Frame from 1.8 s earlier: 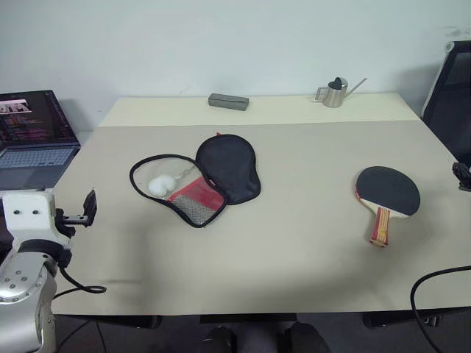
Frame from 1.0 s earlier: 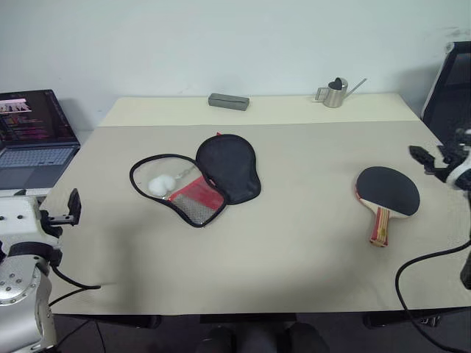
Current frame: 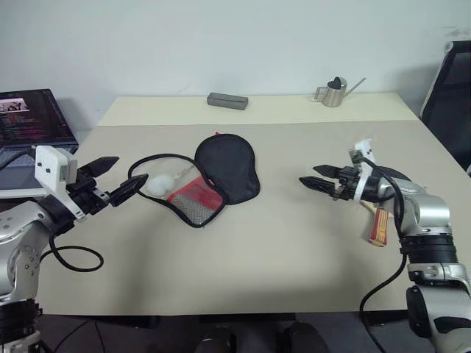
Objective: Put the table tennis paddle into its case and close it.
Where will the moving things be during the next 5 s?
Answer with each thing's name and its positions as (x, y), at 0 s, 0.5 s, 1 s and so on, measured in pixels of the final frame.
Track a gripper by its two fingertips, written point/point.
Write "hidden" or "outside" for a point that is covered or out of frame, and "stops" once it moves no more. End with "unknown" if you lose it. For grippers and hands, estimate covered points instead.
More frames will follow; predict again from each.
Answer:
table tennis paddle: (386, 199) (385, 198) (383, 197) (379, 195) (376, 193) stops
black and red paddle case: (201, 180) (200, 180) (199, 180) (194, 181) (189, 181) (192, 180) (212, 181) (235, 187) (234, 191) stops
white plush zipper charm: (162, 185) (160, 185) (158, 186) (153, 186) (150, 187) (152, 187) (166, 181) (186, 175) (193, 172) stops
left gripper: (119, 157)/(149, 175) (122, 158)/(151, 176) (126, 158)/(153, 176) (129, 156)/(155, 174) (131, 155)/(156, 173) (132, 158)/(158, 176) (142, 160)/(167, 178) (164, 159)/(185, 178) (177, 158)/(196, 179) stops
right gripper: (313, 168)/(299, 179) (281, 170)/(266, 181) (259, 172)/(244, 182) (249, 172)/(238, 184) (239, 173)/(238, 182) (246, 178)/(245, 182) (267, 179)/(267, 182) (292, 189)/(291, 192) (285, 202)/(284, 205) (282, 205)/(281, 208) (283, 205)/(281, 208)

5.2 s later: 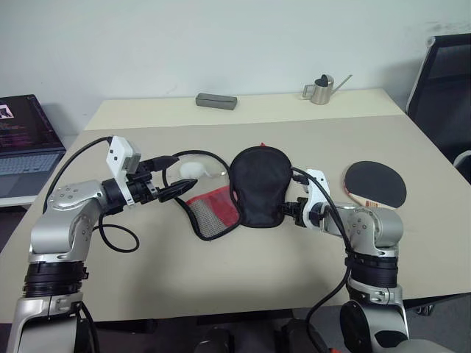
left gripper: (180, 158)/(198, 179) (180, 158)/(199, 179) (177, 159)/(196, 180) (173, 160)/(193, 180) (170, 161)/(191, 180) (171, 161)/(191, 180) (171, 160)/(191, 179) (199, 155)/(216, 179) (241, 158)/(249, 190) (252, 163)/(256, 198) (251, 165)/(255, 200)
right gripper: (280, 205)/(277, 209) (286, 200)/(283, 194) (282, 200)/(279, 197) (281, 200)/(278, 201) (280, 200)/(277, 204) (288, 196)/(287, 199) (291, 196)/(286, 190) (333, 176)/(319, 180) (367, 196)/(343, 202) (383, 208)/(355, 213) (376, 207)/(364, 210)

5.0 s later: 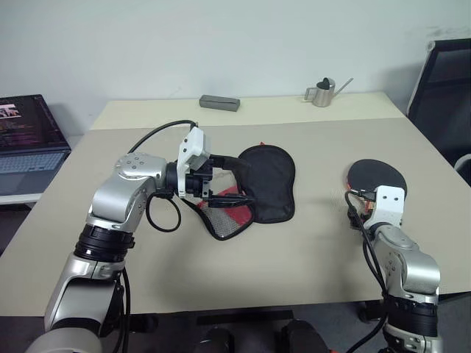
table tennis paddle: (376, 190) (361, 185) (354, 170) (306, 144) (268, 158) (265, 170) (265, 172) (265, 174) (265, 174) (266, 174) (269, 174)
left gripper: (251, 165)/(255, 200) (250, 165)/(255, 200) (209, 145)/(222, 174) (178, 149)/(194, 175) (175, 151)/(191, 177) (175, 151)/(192, 176) (175, 151)/(192, 176) (176, 150)/(193, 176) (157, 156)/(178, 177) (149, 170)/(170, 189) (170, 186)/(188, 206)
right gripper: (376, 207)/(364, 210) (369, 206)/(358, 208) (362, 192)/(351, 194) (320, 168)/(309, 171) (284, 181)/(273, 184) (278, 192)/(267, 195) (278, 193)/(264, 196) (279, 185)/(250, 190) (307, 157)/(283, 174) (298, 168)/(284, 190) (305, 162)/(293, 186)

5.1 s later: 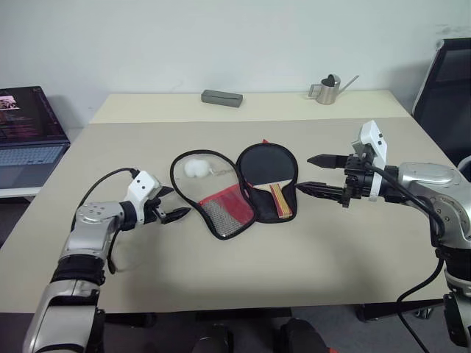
black and red paddle case: (238, 188) (243, 185) (267, 174) (270, 179) (267, 179) (267, 179) (266, 179) (265, 179) (268, 179) stops
left gripper: (174, 189)/(191, 209) (199, 174)/(214, 192) (248, 155)/(261, 179) (259, 163)/(271, 186) (231, 154)/(243, 180) (214, 149)/(228, 174) (215, 147)/(230, 174) (215, 148)/(230, 174) (215, 149)/(229, 175) (213, 150)/(228, 177) (210, 160)/(224, 187)
right gripper: (307, 160)/(295, 185) (311, 163)/(298, 188) (315, 168)/(302, 196) (314, 169)/(299, 191) (305, 172)/(287, 181) (295, 179)/(281, 181) (284, 186)/(275, 183) (275, 190)/(267, 186) (280, 189)/(274, 185) (284, 190)/(282, 187) (283, 192)/(281, 190)

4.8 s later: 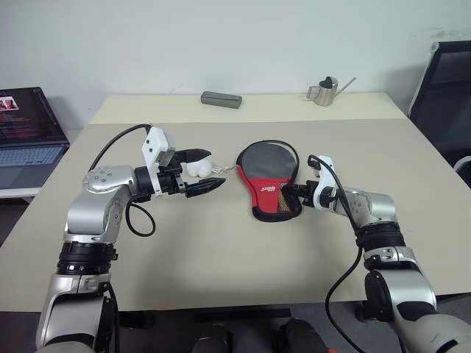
table tennis paddle: (270, 174) (268, 181) (268, 193) (272, 212) (274, 231) (272, 236) (268, 238) stops
black and red paddle case: (269, 179) (268, 186) (268, 198) (271, 219) (273, 238) (271, 244) (267, 246) stops
white plush zipper charm: (199, 168) (197, 168) (200, 167) (210, 173) (218, 183) (220, 186) stops
left gripper: (211, 153)/(226, 179) (209, 171)/(221, 198) (219, 196)/(227, 226) (223, 225)/(226, 262) (227, 246)/(223, 288) (227, 251)/(222, 294) (226, 252)/(222, 296) (225, 253)/(221, 297) (207, 208)/(215, 240) (189, 178)/(206, 202) (200, 172)/(218, 193)
right gripper: (284, 190)/(282, 188) (282, 195)/(280, 194) (283, 208)/(281, 206) (286, 230)/(284, 228) (291, 250)/(288, 248) (289, 256)/(286, 255) (285, 260)/(283, 258) (297, 255)/(292, 252) (298, 211)/(284, 231) (281, 200)/(266, 224) (265, 202)/(250, 226)

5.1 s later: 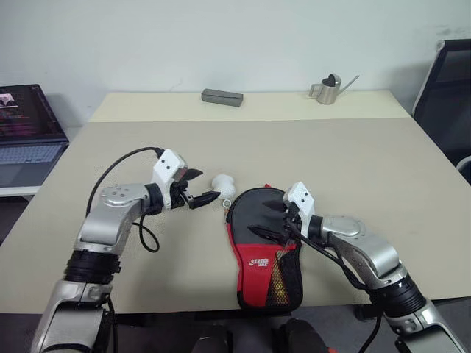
table tennis paddle: (266, 238) (268, 238) (270, 238) (270, 238) (269, 240) (265, 240) (263, 240) (260, 240) (258, 241) stops
black and red paddle case: (266, 246) (267, 246) (269, 245) (269, 245) (268, 248) (264, 248) (262, 247) (259, 248) (258, 249) (257, 252) (258, 253)
white plush zipper charm: (223, 187) (224, 186) (226, 186) (228, 189) (233, 196) (217, 206) (217, 195) (225, 189) (233, 184) (243, 178) (254, 174)
left gripper: (203, 172)/(221, 193) (212, 175)/(231, 194) (223, 176)/(242, 196) (226, 181)/(242, 199) (231, 190)/(238, 203) (216, 200)/(222, 213) (216, 189)/(223, 201) (223, 183)/(230, 195) (231, 178)/(238, 189) (241, 172)/(248, 183) (252, 168)/(258, 179)
right gripper: (262, 203)/(247, 227) (260, 210)/(243, 233) (258, 213)/(240, 234) (265, 209)/(248, 230) (269, 206)/(250, 225) (266, 207)/(247, 225) (258, 207)/(240, 226) (255, 208)/(237, 226) (253, 209)/(235, 227) (250, 213)/(232, 231) (246, 219)/(227, 238)

